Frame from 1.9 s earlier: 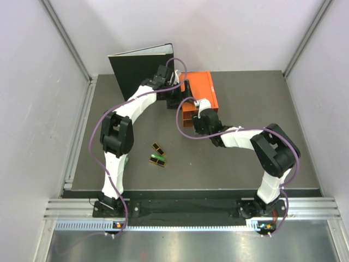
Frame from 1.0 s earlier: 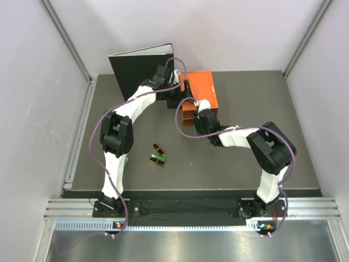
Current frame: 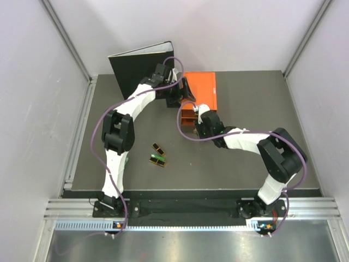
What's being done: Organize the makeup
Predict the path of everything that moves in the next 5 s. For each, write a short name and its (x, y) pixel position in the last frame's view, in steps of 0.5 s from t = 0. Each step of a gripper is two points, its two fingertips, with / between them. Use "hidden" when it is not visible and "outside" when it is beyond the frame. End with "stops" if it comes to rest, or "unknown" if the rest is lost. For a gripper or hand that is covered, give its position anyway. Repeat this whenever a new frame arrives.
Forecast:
clear drawer with gold handle: (197, 115) (197, 119) (196, 121) (196, 121) (196, 121) (196, 121) (196, 122) (196, 125) (195, 129) stops
robot's left gripper: (182, 107)/(195, 101) (183, 107)/(196, 100) (182, 106)/(195, 100) (182, 106)/(195, 99) (182, 106)/(195, 99) (182, 107)/(195, 99) (182, 107)/(194, 99) (182, 107)/(194, 99) (182, 107)/(194, 99) (181, 104)/(193, 96) (174, 89)/(188, 84)
robot's right gripper: (197, 133)/(200, 132) (197, 138)/(198, 137) (193, 149)/(197, 146) (191, 138)/(195, 135) (193, 122)/(193, 122) (195, 125)/(195, 125) (196, 123)/(197, 123) (193, 129)/(193, 129) (191, 136)/(191, 136) (192, 126)/(192, 126) (189, 121)/(193, 117)

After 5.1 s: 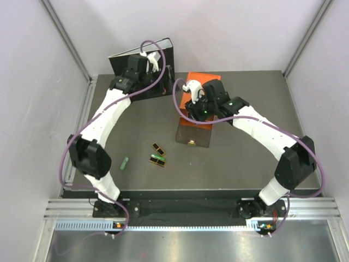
green lip balm tube: (124, 163) (124, 163) (124, 163) (124, 163) (124, 163) (124, 163) (124, 163) (125, 164) (129, 156) (151, 128) (180, 122)
robot's left gripper: (165, 93)/(180, 90) (136, 135)/(155, 132) (121, 153)/(141, 150) (119, 172)/(138, 166) (116, 163)/(136, 159) (119, 160)/(137, 159) (119, 165)/(131, 163) (125, 166)/(125, 166) (128, 157)/(131, 157) (152, 128)/(155, 127) (181, 123)/(183, 122)
robot's right gripper: (188, 119)/(194, 113) (185, 118)/(194, 109) (184, 116)/(195, 105) (197, 97)/(210, 90) (202, 92)/(213, 89) (200, 93)/(211, 90) stops

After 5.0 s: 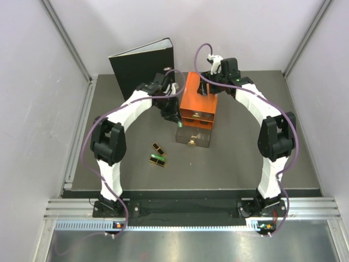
green lip balm tube: (179, 122) (197, 131) (210, 130) stops
black and gold lipstick: (159, 149) (159, 149) (159, 149) (159, 149) (159, 150) (161, 149) (164, 142) (171, 130) (182, 124) (190, 131) (191, 132)
robot's left gripper: (180, 122)/(182, 122) (184, 127)/(195, 126) (174, 119)/(188, 119) (157, 142)/(172, 141) (153, 150)/(169, 148) (158, 150)/(167, 149) (162, 143)/(166, 143) (170, 121)/(174, 120) (183, 122)/(186, 121) (184, 128)/(193, 127) (177, 121)/(189, 120)

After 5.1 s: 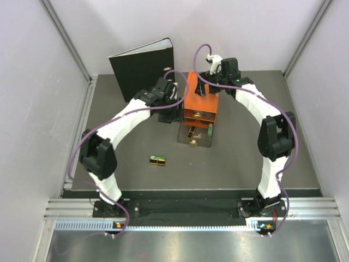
green lip balm tube: (158, 158) (158, 158) (158, 158) (158, 158) (157, 159) (157, 160) (156, 160) (159, 154) (168, 134) (181, 126) (190, 128)
black and gold lipstick: (158, 162) (158, 162) (158, 162) (158, 162) (157, 163) (157, 164) (156, 164) (159, 158) (167, 138) (182, 129) (191, 131)
robot's left gripper: (171, 122)/(184, 122) (153, 147)/(168, 147) (145, 144)/(159, 150) (149, 140)/(159, 150) (152, 148)/(157, 160) (157, 158)/(160, 167) (158, 159)/(160, 166) (160, 154)/(162, 161) (169, 131)/(172, 139) (184, 119)/(187, 126) (195, 126)/(198, 133)

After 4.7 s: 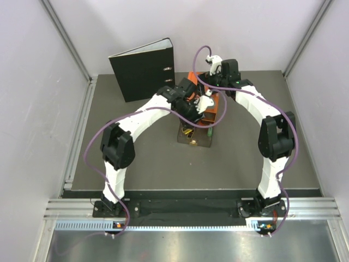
clear drawer with gold handle: (196, 130) (196, 130) (196, 130) (196, 130) (196, 130) (196, 130) (196, 130) (196, 130) (196, 130) (196, 129) (198, 122)
green lip balm tube: (188, 128) (191, 128) (190, 129) (199, 135) (200, 137) (201, 138) (201, 138) (201, 138) (201, 138) (201, 136) (202, 129)
black and gold lipstick: (189, 130) (192, 131) (190, 132) (200, 140) (202, 141) (202, 142) (202, 142) (202, 142) (202, 142) (202, 140) (203, 133)
robot's left gripper: (191, 122)/(193, 129) (196, 125)/(198, 132) (192, 125)/(195, 133) (191, 126)/(195, 135) (184, 116)/(191, 126) (174, 131)/(185, 139) (180, 135)/(193, 142) (173, 136)/(190, 144) (171, 139)/(187, 146) (170, 136)/(187, 142) (172, 132)/(188, 135)

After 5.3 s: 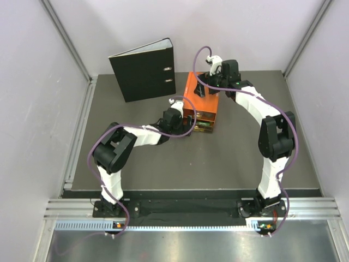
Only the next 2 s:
robot's left gripper: (175, 126)/(190, 129) (177, 122)/(192, 124) (177, 122)/(192, 125) (159, 108)/(176, 113) (145, 110)/(161, 112)
robot's right gripper: (195, 93)/(209, 87) (195, 92)/(209, 87) (195, 92)/(209, 87) (196, 92)/(211, 87) (222, 70)/(241, 67)

